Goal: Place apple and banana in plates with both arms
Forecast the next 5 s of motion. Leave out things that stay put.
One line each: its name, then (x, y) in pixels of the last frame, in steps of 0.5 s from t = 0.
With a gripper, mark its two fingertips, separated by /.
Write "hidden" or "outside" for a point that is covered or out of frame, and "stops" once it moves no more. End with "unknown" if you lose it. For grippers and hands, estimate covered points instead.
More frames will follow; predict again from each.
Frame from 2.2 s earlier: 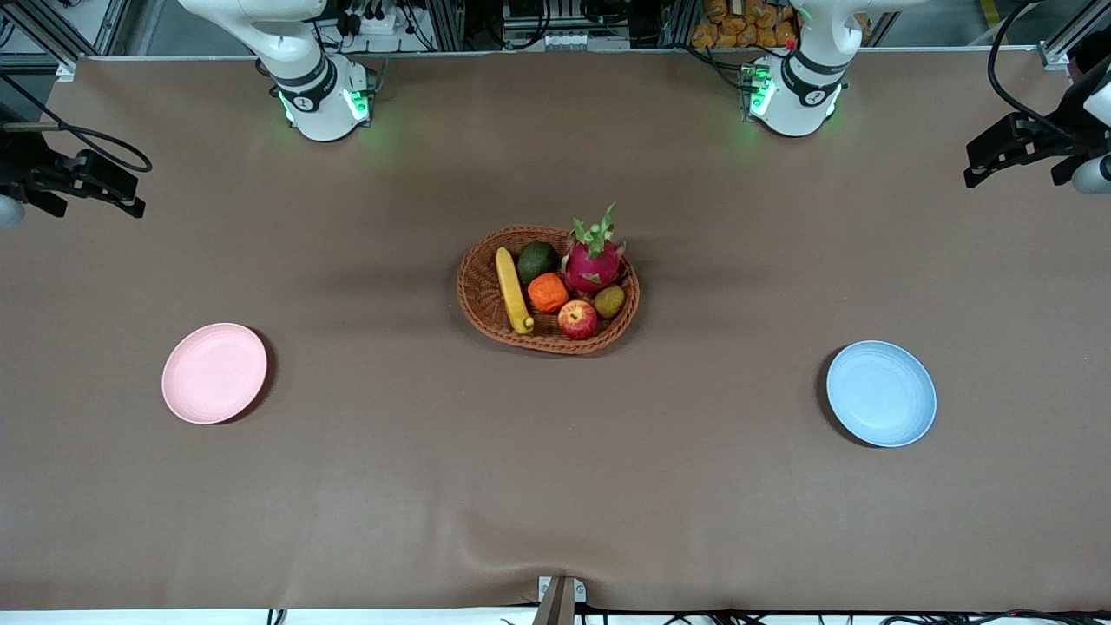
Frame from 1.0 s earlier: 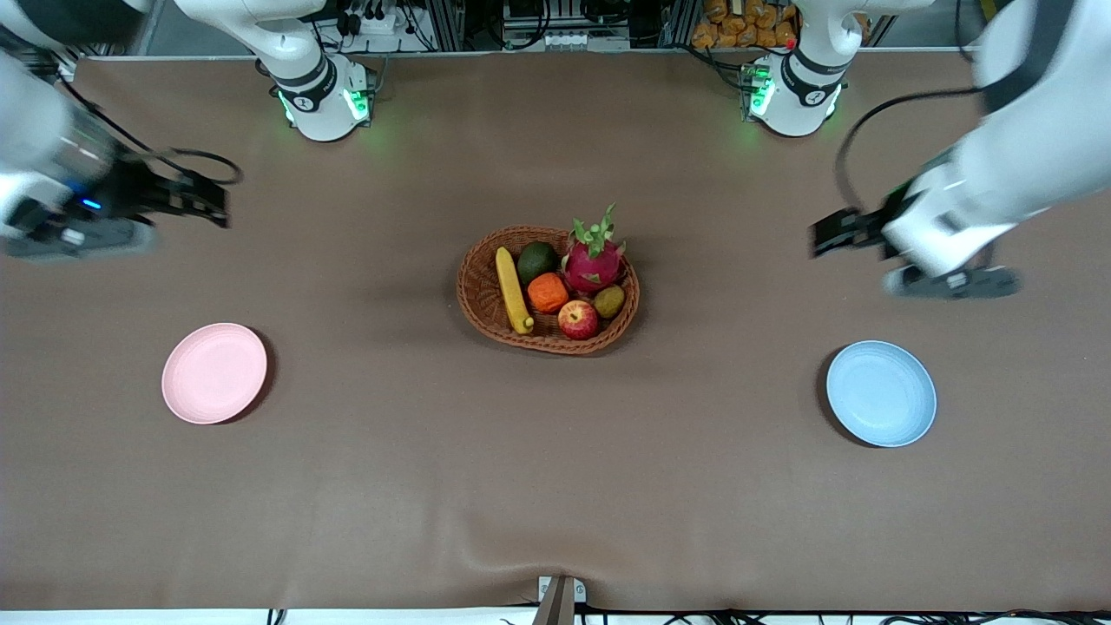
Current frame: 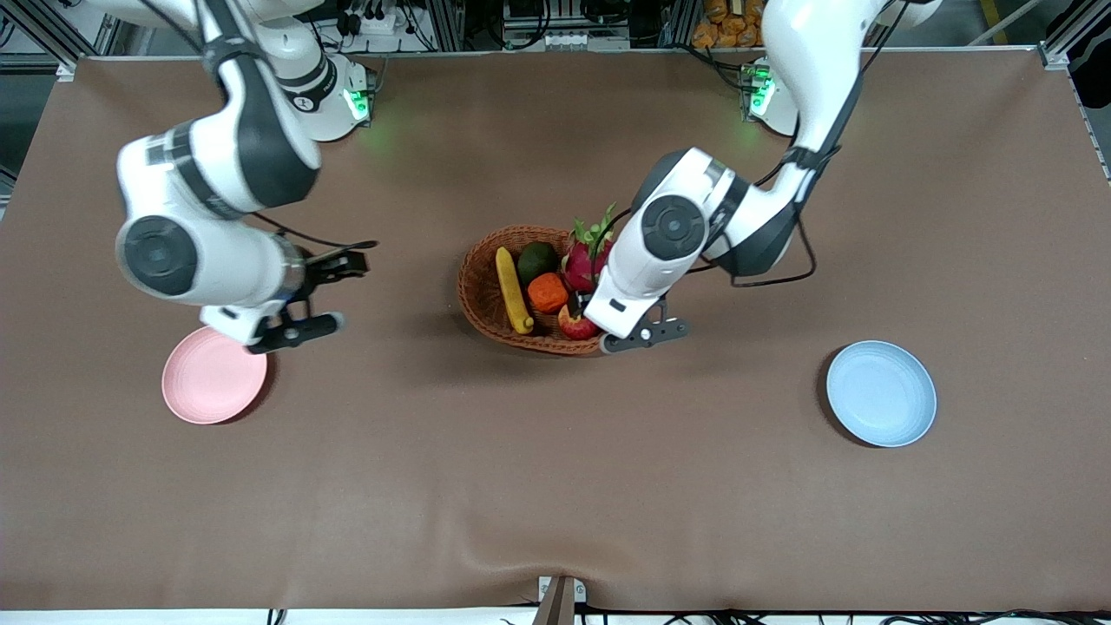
red apple: (578, 319) hidden hidden hidden hidden hidden hidden hidden (692, 332) (816, 355) (863, 382)
robot's left gripper: (583, 313)/(633, 303) (562, 312)/(608, 306) (556, 313)/(601, 307) (559, 322)/(604, 318) (559, 322)/(604, 318) (561, 321)/(597, 318) (561, 322)/(597, 318) (572, 320)/(612, 314) (669, 337)/(713, 325) (796, 362)/(839, 348) (855, 390)/(894, 373)
robot's right gripper: (306, 286)/(359, 270) (327, 283)/(380, 266) (301, 310)/(355, 296) (313, 324)/(367, 308) (327, 329)/(380, 305) (324, 331)/(376, 307) (323, 331)/(376, 307) (329, 330)/(381, 305) (375, 329)/(423, 297) (456, 357)/(501, 331) (505, 345)/(551, 327)

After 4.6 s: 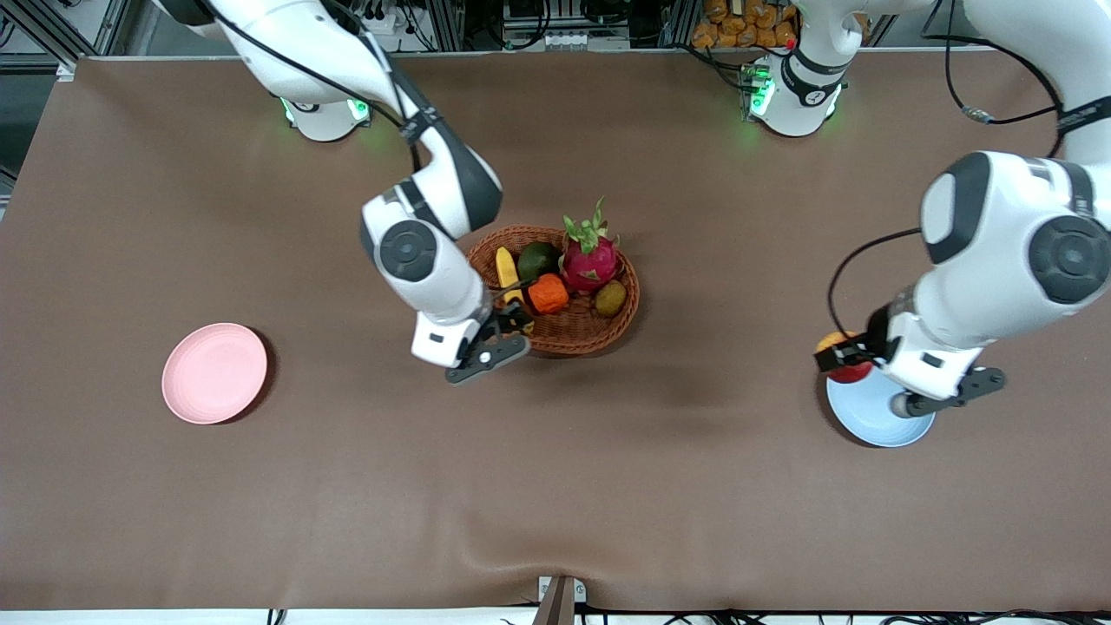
red apple: (844, 358) (870, 390) (896, 404) (905, 400) (913, 395) (914, 387) (910, 377) stops
yellow banana: (512, 290) hidden hidden hidden hidden hidden hidden hidden (184, 271) hidden hidden
robot's left gripper: (821, 366)/(865, 351) (858, 402)/(895, 385) (884, 414)/(918, 400) (876, 412)/(914, 398) (894, 401)/(940, 385) (913, 362)/(967, 349) (961, 314)/(1026, 301) (968, 261)/(1038, 247) (961, 255)/(1032, 242) (962, 248)/(1034, 235) (961, 245)/(1034, 232)
robot's right gripper: (473, 356)/(519, 332) (511, 339)/(556, 322) (514, 326)/(540, 317) (520, 324)/(537, 318) (525, 325)/(534, 322) (527, 326)/(536, 323) (513, 304)/(522, 301) (415, 313)/(426, 312) (241, 314)/(253, 314) (141, 336)/(153, 336) (156, 386)/(168, 385)

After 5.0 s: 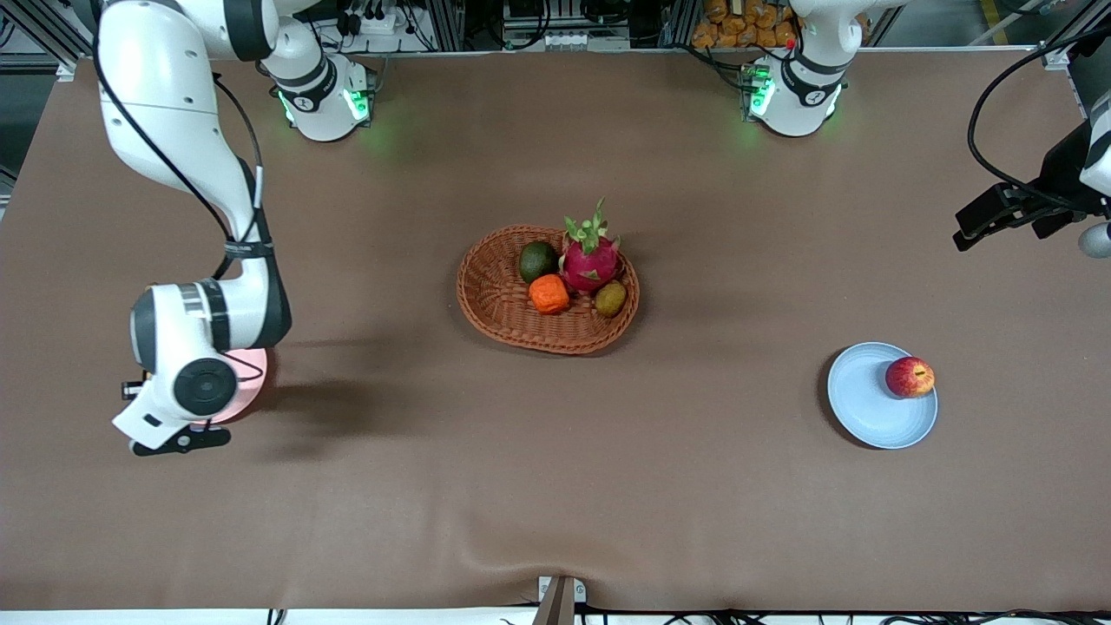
yellow banana: hidden (168, 371) (195, 371) (203, 366) stops
robot's left gripper: (961, 245)/(1033, 232) (959, 246)/(1031, 233) (953, 245)/(1026, 233) (954, 245)/(1026, 233) (955, 244)/(1027, 232) (950, 241)/(1024, 231) (942, 240)/(1017, 232) (953, 236)/(1027, 226) (951, 234)/(1025, 225) (939, 232)/(1012, 223) (935, 231)/(1008, 223)
robot's right gripper: (157, 387)/(169, 387) (178, 424)/(188, 423) (206, 420)/(216, 419) (215, 412)/(226, 411) (204, 415)/(249, 410) (181, 417)/(240, 416) (171, 380)/(236, 387) (143, 312)/(210, 321) (103, 260)/(170, 269) (97, 243)/(163, 252) (72, 204)/(140, 214)

